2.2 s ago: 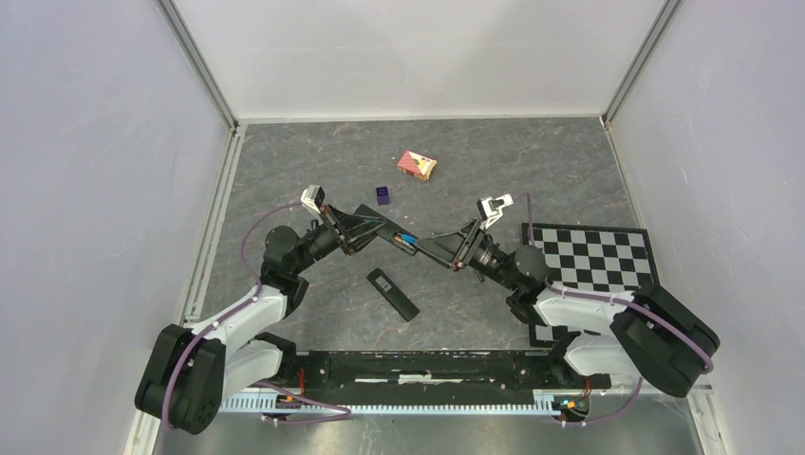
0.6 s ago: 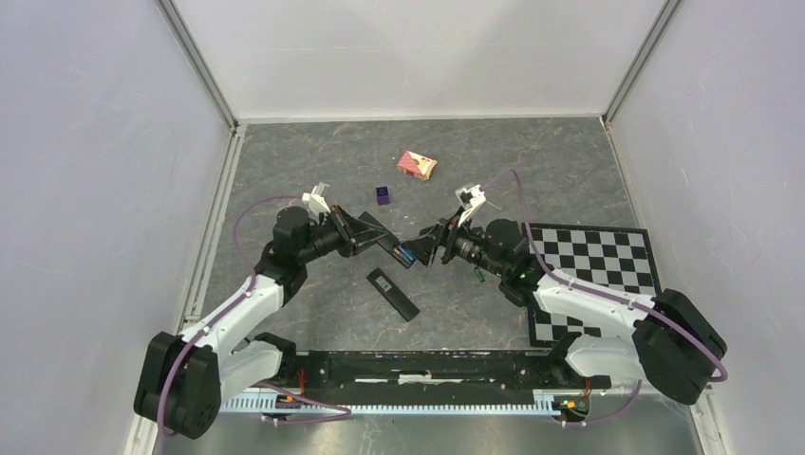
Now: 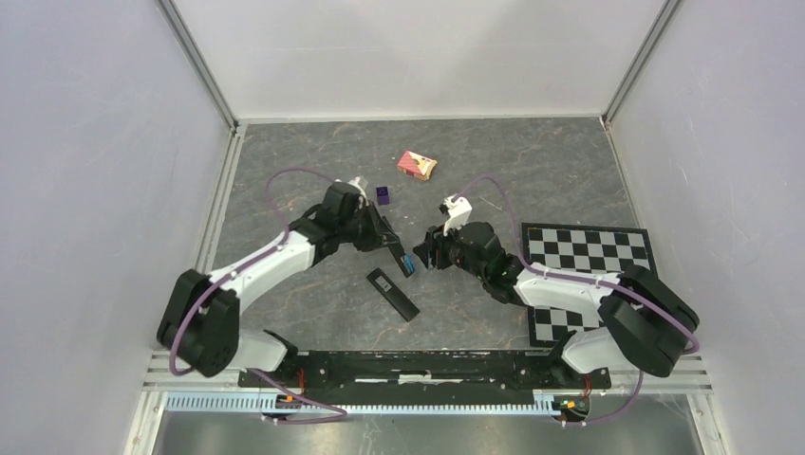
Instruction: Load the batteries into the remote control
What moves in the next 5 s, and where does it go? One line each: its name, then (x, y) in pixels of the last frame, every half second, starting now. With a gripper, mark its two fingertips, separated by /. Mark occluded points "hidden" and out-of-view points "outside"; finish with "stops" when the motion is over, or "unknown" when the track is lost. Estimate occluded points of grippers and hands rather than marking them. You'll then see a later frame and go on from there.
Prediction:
black remote control with battery compartment: (395, 249) (399, 253) (402, 251) (391, 245) (355, 233) (345, 234) (340, 234) (334, 232) stops
blue battery: (407, 263) (406, 269) (409, 266) (410, 279) hidden hidden hidden (439, 266) hidden hidden hidden
robot's left gripper: (395, 241)/(398, 240) (398, 244)/(401, 244) (400, 241)/(403, 241) (391, 236)/(394, 236) (353, 221)/(356, 220) (341, 223)/(344, 222) (340, 227)/(343, 226) (332, 223)/(335, 222) stops
robot's right gripper: (415, 247)/(428, 241) (421, 261)/(438, 257) (422, 269)/(439, 266) (418, 271)/(436, 268) (402, 276)/(414, 269) (421, 264)/(421, 264) (439, 259)/(444, 260) (438, 244)/(458, 237) (443, 262)/(451, 242) (442, 271)/(445, 249) (424, 265)/(425, 247)

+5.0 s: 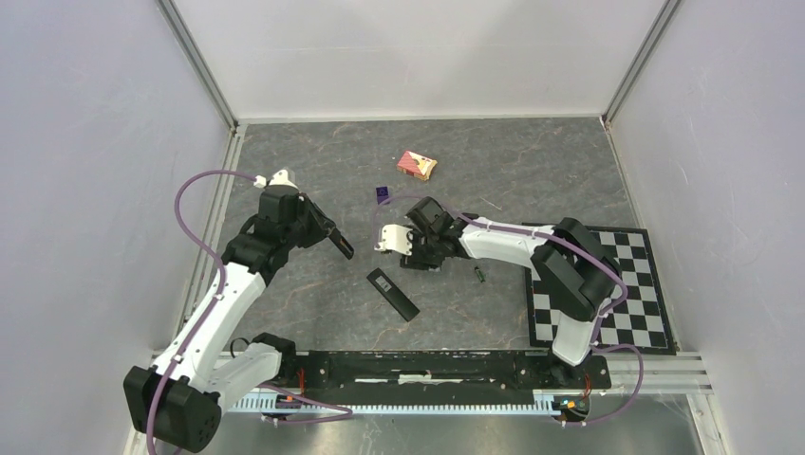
black remote control with battery compartment: (332, 234) (333, 234) (334, 233) (350, 235) (381, 245) (396, 250) stops
robot's left gripper: (329, 225)/(332, 224) (329, 225)/(332, 224) (330, 224)/(333, 223) (348, 228)/(350, 227) (380, 239)/(382, 238) (396, 244)/(397, 243) stops
robot's right gripper: (424, 265)/(425, 247) (430, 263)/(432, 250) (434, 262)/(436, 254) (436, 259)/(436, 259) (435, 261)/(435, 261) (426, 265)/(426, 265) (418, 260)/(418, 260) (417, 259)/(419, 257) (419, 259)/(420, 259) stops

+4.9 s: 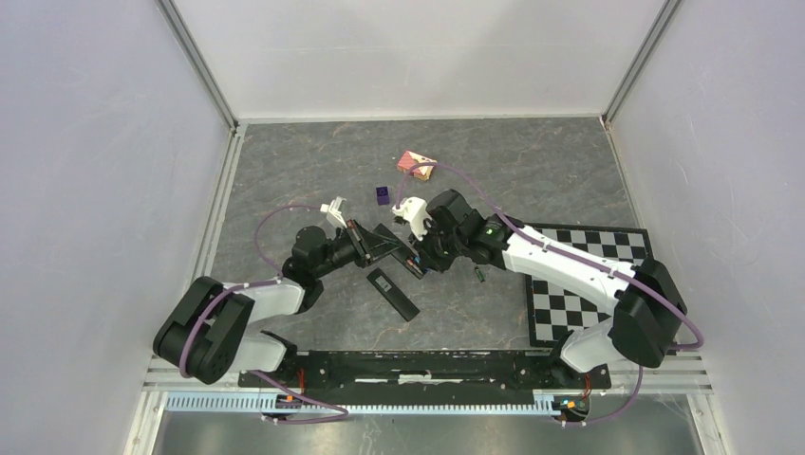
black remote control with battery compartment: (399, 251) (398, 251) (398, 250) (398, 250) (398, 250) (397, 248) (396, 236) (396, 224) (395, 218) stops
blue battery: (418, 261) (418, 262) (418, 263) (416, 263) (416, 263) hidden hidden (418, 233) (418, 227) stops
robot's left gripper: (400, 244)/(401, 243) (400, 245)/(401, 244) (400, 243)/(401, 243) (400, 244)/(401, 243) (399, 245)/(400, 243) (398, 241)/(398, 240) (396, 234)/(397, 233) (396, 216)/(395, 214) (394, 210)/(393, 208) stops
robot's right gripper: (422, 262)/(423, 261) (424, 265)/(424, 265) (421, 265)/(421, 264) (418, 264)/(421, 259) (417, 264)/(422, 257) (413, 265)/(423, 251) (420, 243)/(445, 231) (429, 235)/(442, 238) (429, 226)/(432, 229) (425, 222)/(427, 225) (419, 221)/(420, 224)

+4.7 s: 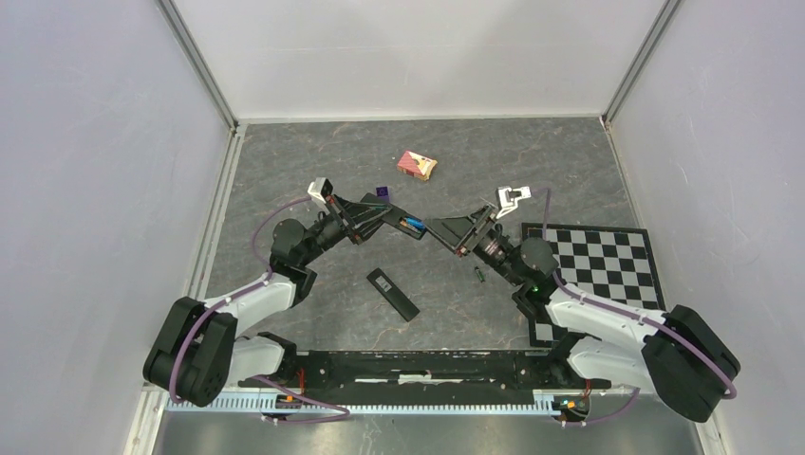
black remote control with battery compartment: (394, 216) (392, 216) (391, 217) (392, 220) (392, 224) (388, 238) (386, 245) (386, 246) (391, 246) (405, 246) (395, 244)
blue battery: (415, 224) (413, 223) (411, 223) (412, 227) (412, 233) (407, 251) (404, 260) (404, 260) (408, 260) (421, 261) (409, 256)
small black battery cover: hidden hidden hidden hidden hidden (479, 236) (479, 236) (479, 236) (471, 242) (446, 260) (444, 261)
robot's left gripper: (393, 208)/(392, 206) (393, 209)/(392, 207) (392, 209)/(391, 207) (389, 208)/(388, 206) (393, 216)/(393, 215) (387, 233)/(388, 232) (385, 239)/(386, 237) (385, 240)/(386, 239) (387, 239)/(388, 238) (406, 240)/(407, 239) (391, 233)/(393, 232)
robot's right gripper: (422, 220)/(424, 223) (418, 220)/(419, 224) (416, 220)/(417, 222) (413, 217)/(415, 219) (417, 226)/(436, 229) (446, 216)/(478, 212) (475, 244)/(499, 237) (474, 241)/(489, 236) (476, 241)/(485, 239) (470, 253)/(480, 249) (445, 266)/(460, 247)

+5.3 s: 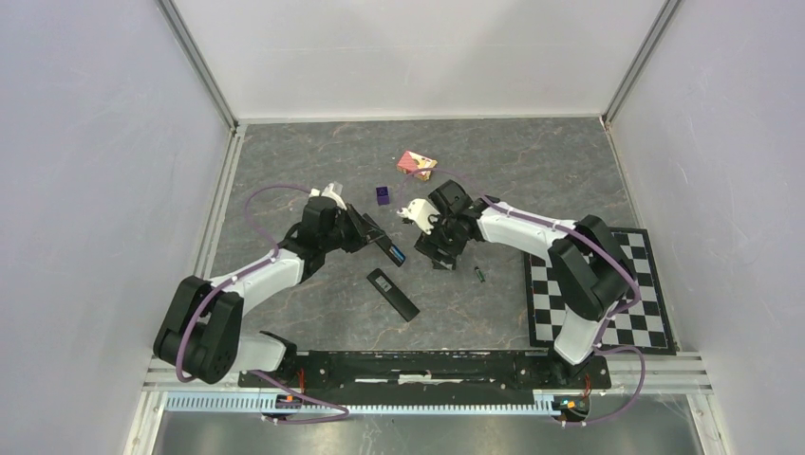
black remote control with battery compartment: (384, 240) (382, 240) (384, 239) (387, 239) (392, 244) (389, 248) (369, 242) (359, 241) stops
blue battery: (398, 253) (397, 254) (399, 252) (403, 252) (407, 258) (403, 262) (384, 254) (375, 254) stops
small black battery cover: (444, 261) (444, 261) (444, 261) (444, 263) (434, 272) (409, 287) stops
robot's left gripper: (382, 234)/(384, 233) (378, 235)/(380, 233) (381, 233)/(383, 231) (385, 232)/(387, 231) (391, 237)/(393, 236) (388, 240)/(390, 239) (366, 235)/(368, 234) (353, 234)/(355, 233) (351, 233)/(354, 231) (350, 234)/(353, 232) (356, 240)/(358, 239)
robot's right gripper: (439, 264)/(450, 242) (445, 268)/(449, 256) (445, 271)/(451, 256) (446, 269)/(450, 259) (445, 272)/(450, 263) (435, 280)/(444, 265) (420, 294)/(420, 269) (417, 301)/(413, 279) (412, 295)/(410, 281) (411, 293)/(410, 281) (413, 285)/(415, 273)

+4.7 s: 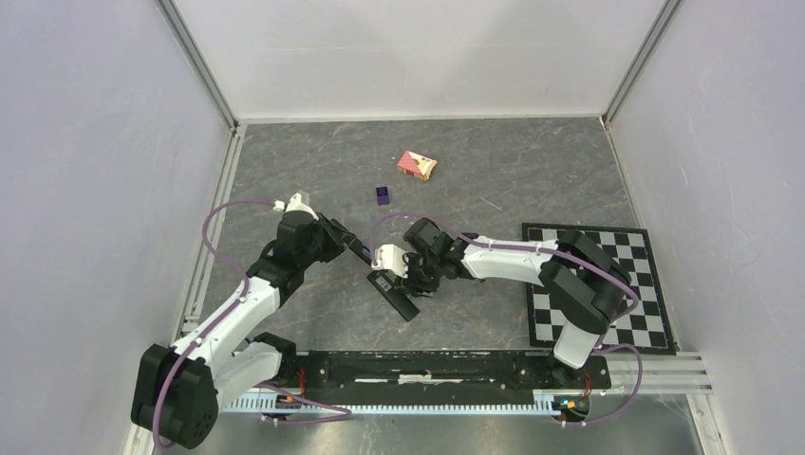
black remote control with battery compartment: (355, 244) (364, 248) (378, 252) (387, 253) (387, 253) (387, 255) (386, 256) (390, 256) stops
blue battery: (369, 255) (379, 260) (389, 264) hidden hidden hidden hidden hidden hidden hidden hidden
small black battery cover: (409, 287) (411, 280) (409, 274) (406, 269) (405, 269) (404, 270) (403, 271) (405, 271) (406, 271) stops
robot's left gripper: (351, 237)/(353, 236) (361, 241)/(363, 240) (379, 245)/(381, 244) (387, 246)/(389, 245) (387, 247)/(389, 246) (387, 249)/(389, 248) (386, 249)/(388, 248) (386, 252)/(388, 251) (395, 247)/(397, 246) stops
robot's right gripper: (413, 293)/(414, 281) (414, 283)/(417, 271) (411, 278)/(416, 267) (406, 271)/(412, 260) (406, 273)/(412, 262) (403, 275)/(409, 264) (400, 277)/(407, 265) (400, 280)/(406, 268) (397, 280)/(406, 266) (392, 284)/(408, 258) (394, 261)/(415, 240)

